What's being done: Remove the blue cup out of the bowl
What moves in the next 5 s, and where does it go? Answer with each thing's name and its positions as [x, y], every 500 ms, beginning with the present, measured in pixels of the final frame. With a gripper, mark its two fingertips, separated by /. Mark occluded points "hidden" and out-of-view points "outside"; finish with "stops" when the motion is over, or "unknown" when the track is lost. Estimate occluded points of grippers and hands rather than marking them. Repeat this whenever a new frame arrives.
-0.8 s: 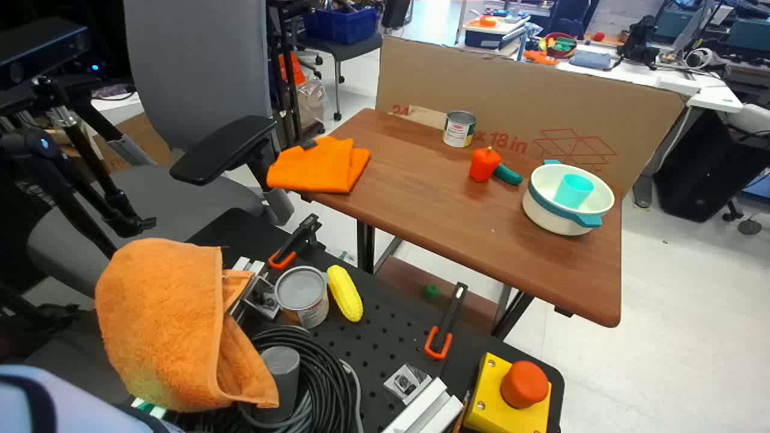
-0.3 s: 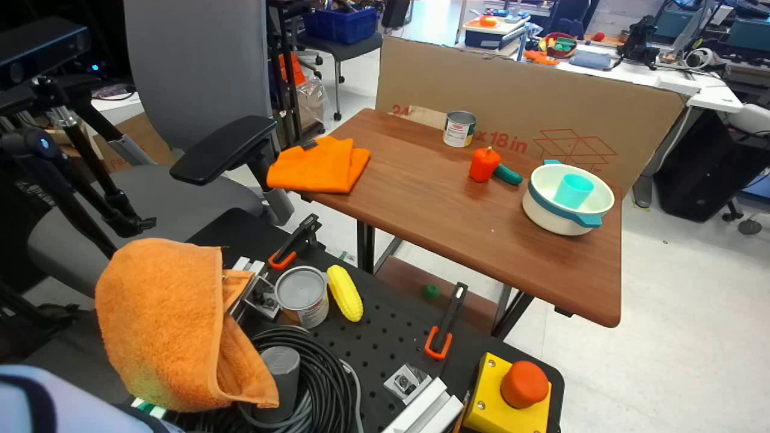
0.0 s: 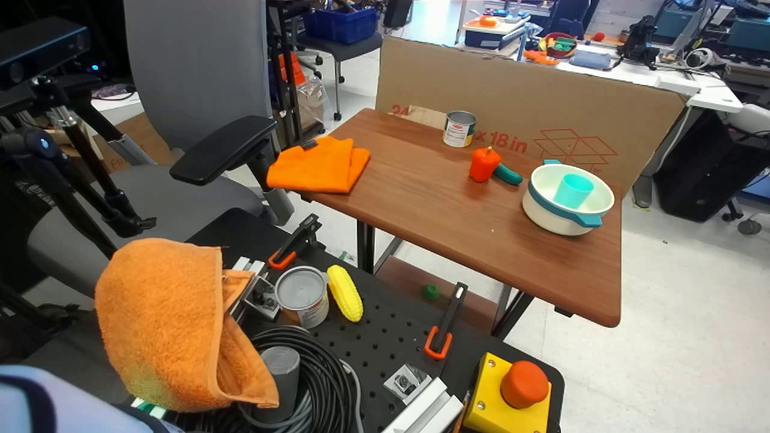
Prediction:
blue cup: [571, 196] [571, 196] [571, 196] [571, 196] [571, 196] [571, 196] [571, 196] [573, 183] [586, 159] [590, 172] [577, 216]
gripper: [394, 24]/outside [503, 43]/[449, 5] [601, 85]/[544, 51] [634, 124]/[573, 97] [625, 161]/[568, 137] [607, 188]/[554, 164] [592, 204]/[548, 183] [581, 198]/[557, 187] [597, 161]/[571, 150] [615, 178]/[584, 163] [589, 228]/[563, 211]

